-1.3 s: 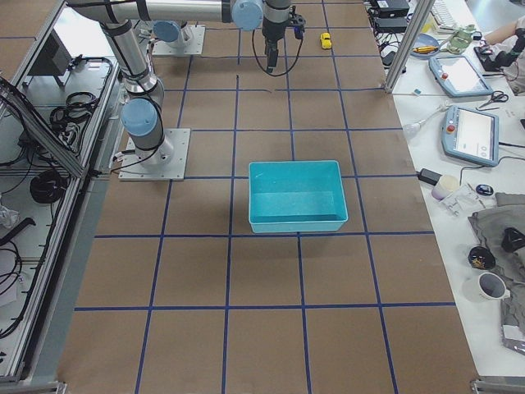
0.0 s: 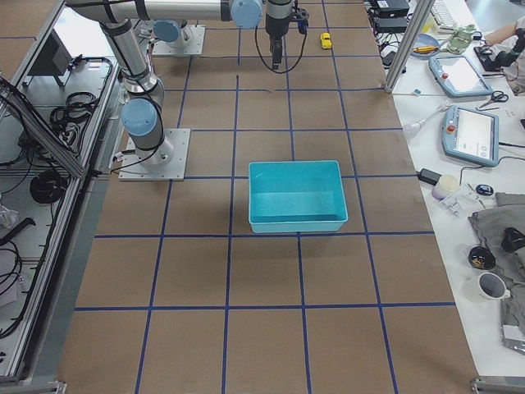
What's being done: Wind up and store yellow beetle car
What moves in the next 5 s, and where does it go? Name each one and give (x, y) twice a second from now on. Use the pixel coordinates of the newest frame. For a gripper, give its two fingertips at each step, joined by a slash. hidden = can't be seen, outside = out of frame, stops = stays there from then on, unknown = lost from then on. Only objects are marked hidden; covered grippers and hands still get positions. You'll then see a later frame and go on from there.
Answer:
robot's left gripper: outside outside outside outside outside outside/(300, 9) (322, 11)/(313, 20) (336, 20)/(321, 25) (336, 32)/(319, 33) (338, 35)/(322, 34) (339, 36)/(322, 37)

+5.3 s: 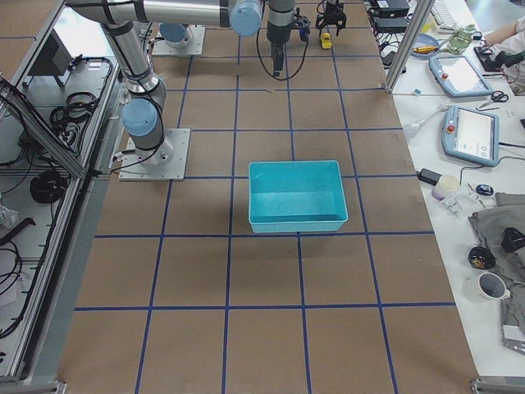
robot's left gripper: (337, 38)/(321, 38) (334, 39)/(320, 39) (333, 39)/(320, 39) (331, 40)/(322, 40) (330, 41)/(323, 41) (330, 40)/(323, 40) (329, 37)/(322, 37) (328, 34)/(322, 34) (328, 32)/(321, 32) stops

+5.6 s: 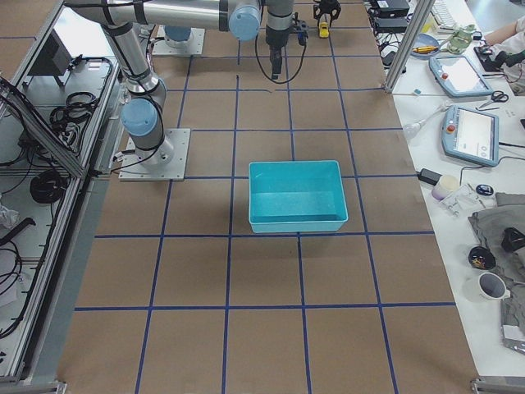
yellow beetle toy car: (324, 30) (326, 53) (328, 77) (331, 102) (332, 116) (333, 120) stops
robot's left gripper: (328, 29)/(320, 29) (332, 27)/(318, 27) (332, 27)/(318, 27) (332, 27)/(318, 27) (331, 23)/(317, 24) (322, 6)/(309, 9) outside outside outside stops
robot's right gripper: (273, 63)/(274, 80) (273, 63)/(274, 80) (273, 63)/(275, 79) (275, 62)/(276, 79) (276, 63)/(278, 80) (278, 63)/(281, 80) (294, 72)/(305, 87) (312, 89)/(330, 98) (323, 101)/(343, 106) (327, 111)/(347, 116) (325, 116)/(344, 121)

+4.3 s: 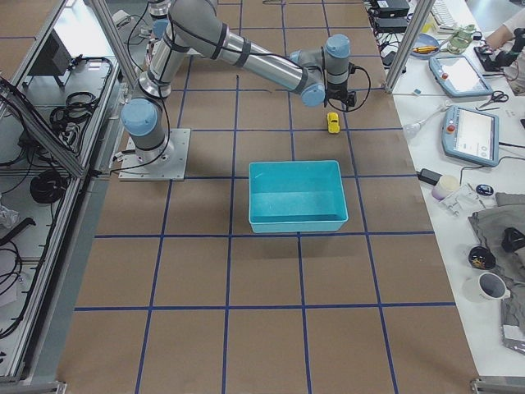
yellow beetle toy car: (333, 122) (332, 122) (332, 122) (331, 123) (330, 132) (329, 140) (322, 166) (310, 180) (298, 193) (293, 198) (293, 198)
robot's right gripper: (327, 108)/(347, 112) (326, 114)/(345, 119) (325, 118)/(341, 123) (328, 120)/(338, 123) (328, 108)/(338, 111) (324, 131)/(336, 135) (313, 168)/(326, 170) (297, 189)/(309, 190) (289, 190)/(301, 192) (291, 180)/(313, 182) (286, 151)/(307, 160)

